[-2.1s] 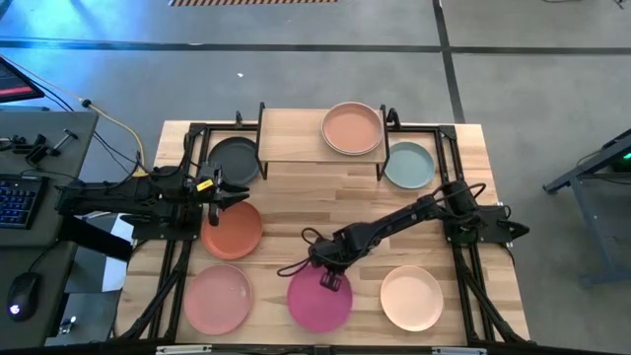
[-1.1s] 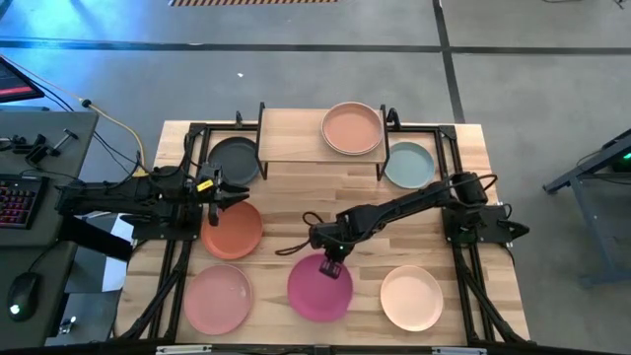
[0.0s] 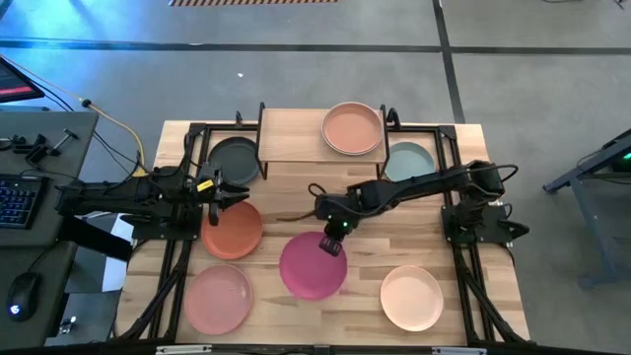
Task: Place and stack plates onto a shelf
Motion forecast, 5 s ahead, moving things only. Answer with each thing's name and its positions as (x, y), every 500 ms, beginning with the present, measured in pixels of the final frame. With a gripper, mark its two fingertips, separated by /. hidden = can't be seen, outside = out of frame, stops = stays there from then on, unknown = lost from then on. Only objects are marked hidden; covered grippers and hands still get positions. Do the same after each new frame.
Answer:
magenta plate: (313, 265) (312, 223) (321, 168) (338, 134) (350, 127) (355, 128) (354, 130) stops
robot's left gripper: (249, 190)/(249, 195) (249, 190)/(249, 195) (249, 188)/(249, 193) (248, 180)/(249, 185) (247, 176)/(248, 181) (246, 173)/(248, 178) (246, 173)/(248, 178) (246, 173)/(248, 177) (245, 170)/(247, 174) (247, 175)/(248, 179) (249, 187)/(249, 190)
robot's right gripper: (327, 235)/(327, 235) (332, 197)/(332, 197) (347, 150)/(347, 150) (365, 121)/(365, 121) (380, 115)/(380, 115) (382, 114)/(382, 114) (376, 119)/(376, 119) (374, 118)/(379, 117) (377, 110)/(383, 108) (390, 120)/(396, 118) (384, 140)/(390, 137)

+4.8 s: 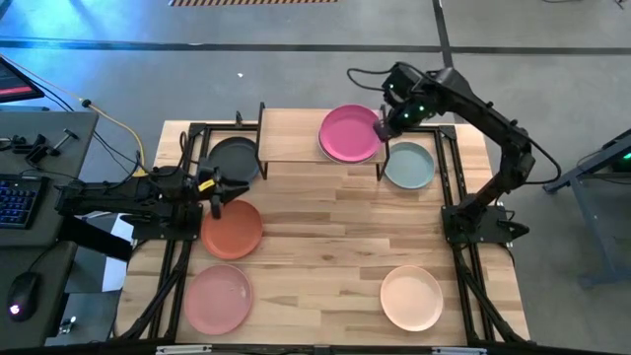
cream plate: (411, 298) (411, 298) (411, 298) (411, 298) (411, 298) (411, 298) (411, 298) (411, 298) (411, 298) (409, 297) (400, 285)
robot's left gripper: (249, 184)/(249, 188) (248, 184)/(249, 188) (249, 194)/(249, 198) (245, 212)/(245, 215) (246, 210)/(246, 213) (247, 208)/(247, 211) (247, 204)/(247, 207) (247, 199)/(248, 203) stops
robot's right gripper: (388, 134)/(394, 131) (377, 152)/(383, 148) (382, 178)/(388, 174) (383, 198)/(389, 193) (384, 212)/(389, 208) (396, 250)/(398, 243) (400, 269)/(400, 262) (407, 270)/(406, 263) (408, 267)/(408, 264) (409, 267)/(409, 267) (404, 257)/(404, 257)

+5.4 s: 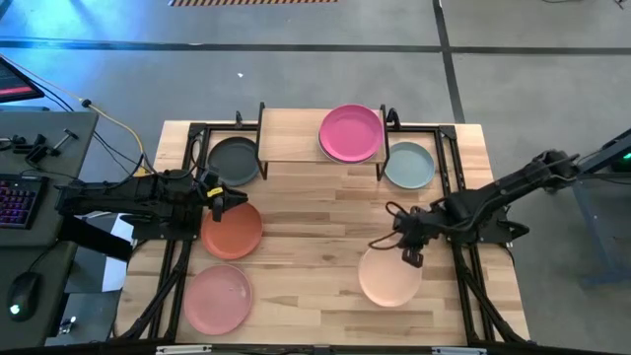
cream plate: (390, 274) (378, 230) (365, 185) (353, 141) (350, 126) (353, 127) (356, 130) stops
robot's right gripper: (399, 246)/(399, 246) (391, 227)/(391, 227) (383, 179)/(383, 179) (381, 133)/(381, 133) (377, 119)/(377, 119) (379, 120)/(379, 120) (382, 117)/(382, 117) (380, 117)/(380, 117) (378, 118)/(378, 118) (377, 118)/(380, 117) (370, 113)/(374, 111)

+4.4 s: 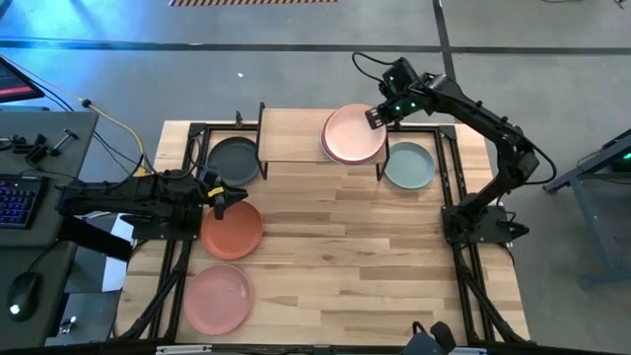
robot's left gripper: (247, 192)/(248, 195) (246, 190)/(248, 194) (246, 183)/(248, 185) (250, 180)/(250, 185) (251, 197)/(251, 201) (256, 227)/(258, 230) (260, 230)/(263, 233) (258, 235)/(262, 238) (257, 239)/(261, 241) (256, 241)/(260, 243) (257, 244)/(257, 244)
robot's right gripper: (377, 118)/(379, 117) (373, 114)/(378, 112) (354, 117)/(357, 115) (350, 123)/(353, 120) (346, 129)/(349, 127) (349, 136)/(353, 133) stops

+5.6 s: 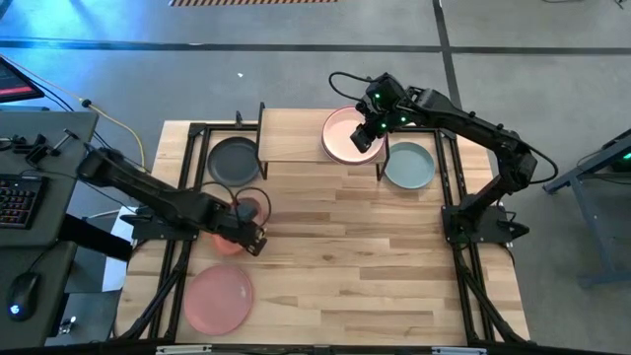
orange plate: (237, 226) (247, 211) (255, 186) (266, 164) (279, 143) (291, 122) (293, 125) (291, 131) stops
robot's left gripper: (257, 238)/(257, 238) (258, 222)/(258, 222) (261, 203)/(261, 203) (260, 162)/(260, 162) (272, 137)/(272, 137) (287, 144)/(287, 144) (286, 154)/(286, 154) (285, 158)/(285, 158) (285, 157)/(286, 160) (290, 148)/(291, 153) (262, 159)/(262, 164)
robot's right gripper: (351, 138)/(354, 135) (351, 138)/(354, 135) (351, 138)/(354, 134) (351, 138)/(354, 134) (352, 137)/(355, 134) (358, 141)/(362, 139) (359, 141)/(363, 139) (359, 141)/(363, 139) (359, 141)/(363, 139) (359, 142)/(363, 140) (366, 153)/(370, 150)

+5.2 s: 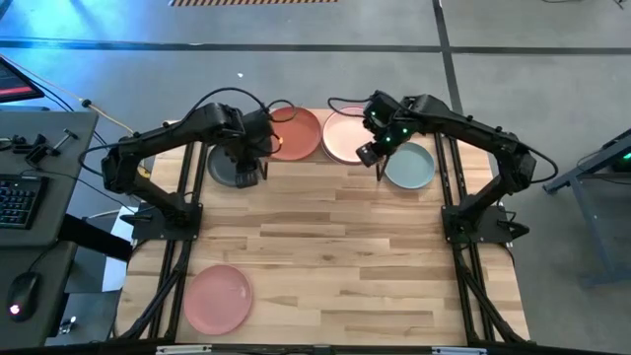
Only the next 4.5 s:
dark gray plate: (234, 161) (234, 161) (234, 161) (234, 161) (234, 161) (233, 162) (230, 161) (222, 162) stops
robot's left gripper: (252, 163)/(253, 168) (244, 167)/(245, 172) (238, 173)/(240, 177) (233, 179)/(234, 183) (238, 178)/(241, 181) (240, 180)/(243, 183) (240, 182)/(243, 185) (236, 185)/(239, 187) (237, 184)/(237, 185) (241, 181)/(241, 181)
robot's right gripper: (367, 160)/(371, 157) (367, 179)/(371, 175) stops

